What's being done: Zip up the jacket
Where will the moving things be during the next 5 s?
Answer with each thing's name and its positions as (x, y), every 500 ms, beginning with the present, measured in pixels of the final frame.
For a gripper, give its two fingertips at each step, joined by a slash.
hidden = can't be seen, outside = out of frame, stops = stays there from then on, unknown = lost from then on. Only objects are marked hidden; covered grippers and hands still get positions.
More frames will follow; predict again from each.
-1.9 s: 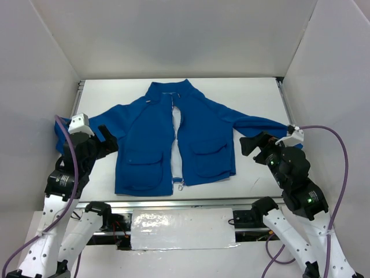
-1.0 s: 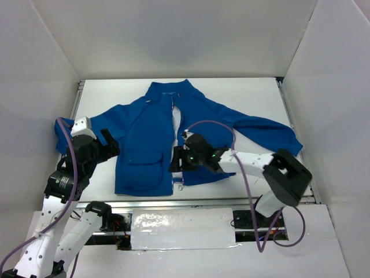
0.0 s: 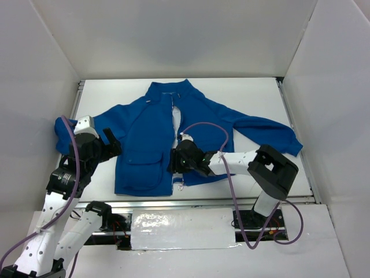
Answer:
robot's left gripper: (98, 148)/(119, 142) (99, 148)/(119, 142) (99, 148)/(120, 142) (100, 148)/(120, 142) (134, 161)/(147, 159) (150, 167)/(159, 166) (141, 164)/(154, 163) (140, 167)/(153, 165) (141, 167)/(153, 166) (151, 172)/(161, 172) (155, 175)/(163, 175)
robot's right gripper: (168, 170)/(176, 169) (167, 168)/(168, 168) (166, 170)/(171, 170) (170, 172)/(170, 172) (161, 150)/(161, 150) (156, 150)/(157, 150) (166, 170)/(171, 172) (172, 176)/(175, 177) (170, 178)/(170, 178) (165, 172)/(165, 172) (162, 168)/(162, 168)

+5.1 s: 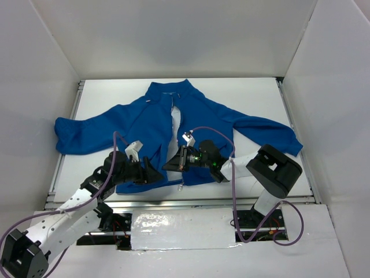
robot's left gripper: (155, 176)/(163, 176) (158, 177)/(164, 176) (161, 176)/(161, 176) (160, 175)/(160, 175) (148, 160)/(148, 160) (146, 161)/(146, 161) (146, 162)/(146, 162) (146, 162)/(146, 162) (151, 160)/(151, 160) (165, 153)/(165, 153) (165, 152)/(165, 152)
robot's right gripper: (162, 168)/(162, 168) (161, 169)/(161, 169) (161, 168)/(161, 168) (163, 165)/(168, 167) (181, 176)/(190, 175) (187, 181)/(196, 179) (186, 183)/(194, 182) (189, 182)/(189, 182) (184, 168)/(184, 168) (177, 167)/(177, 167) (177, 166)/(177, 166)

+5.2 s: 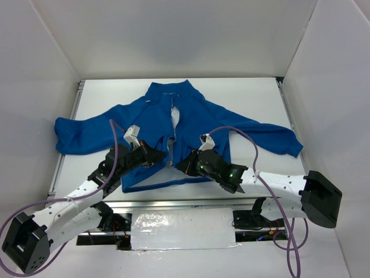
robot's left gripper: (165, 153)/(165, 153) (166, 153)/(166, 153) (166, 154)/(166, 154) (164, 153)/(164, 153) (164, 153)/(164, 153) (165, 155)/(165, 155) (166, 156)/(166, 156) (167, 157)/(167, 157) (168, 161)/(168, 161) (169, 164)/(169, 164) (169, 166)/(169, 166)

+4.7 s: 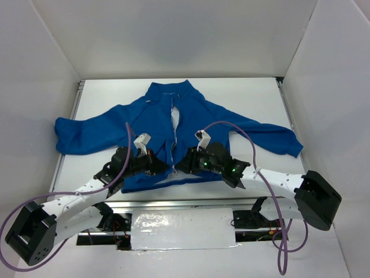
robot's right gripper: (175, 166)/(179, 165) (173, 163)/(185, 161) (174, 184)/(183, 184) (169, 182)/(177, 182) (167, 180)/(174, 180) (168, 179)/(171, 178) (170, 178)/(170, 178) (170, 180)/(175, 181) (170, 182)/(175, 182) (169, 180)/(172, 180) (169, 180)/(172, 180)

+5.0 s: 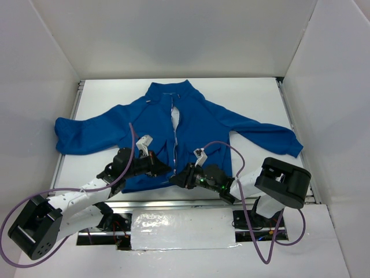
robot's left gripper: (171, 168)/(171, 168) (171, 167)/(171, 167) (171, 167)/(171, 167) (171, 167)/(171, 167) (171, 168)/(171, 168) (172, 170)/(172, 170) (172, 169)/(172, 169) (171, 171)/(171, 171) (173, 170)/(173, 170) (176, 170)/(176, 170) (181, 168)/(181, 168)
robot's right gripper: (169, 180)/(172, 180) (170, 179)/(173, 179) (171, 178)/(173, 178) (172, 177)/(173, 177) (172, 177)/(172, 177) (172, 176)/(172, 176) (170, 173)/(170, 173) (170, 174)/(170, 174) (172, 170)/(172, 170) (176, 165)/(176, 165) (182, 164)/(182, 164)

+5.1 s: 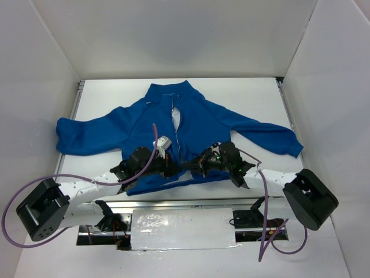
blue zip-up jacket: (177, 138) (177, 139) (178, 140) (179, 141) (183, 143) (191, 143) (198, 140) (199, 138) (193, 141) (191, 143) (190, 144)
robot's left gripper: (181, 169)/(181, 169) (181, 171)/(181, 171) (184, 176)/(184, 176) (180, 180)/(180, 180) (179, 182)/(179, 182) (175, 183)/(175, 183) (168, 181)/(168, 181) (166, 178)/(166, 178) (158, 175)/(159, 175) (143, 178)/(158, 174) (137, 157)/(156, 155)
robot's right gripper: (182, 165)/(182, 165) (179, 164)/(179, 164) (177, 151)/(177, 151) (180, 128)/(180, 128) (189, 107)/(189, 107) (205, 88)/(205, 88) (218, 75)/(218, 75) (217, 70)/(217, 70) (209, 76)/(209, 78) (220, 52)/(223, 62) (228, 84)/(242, 93)

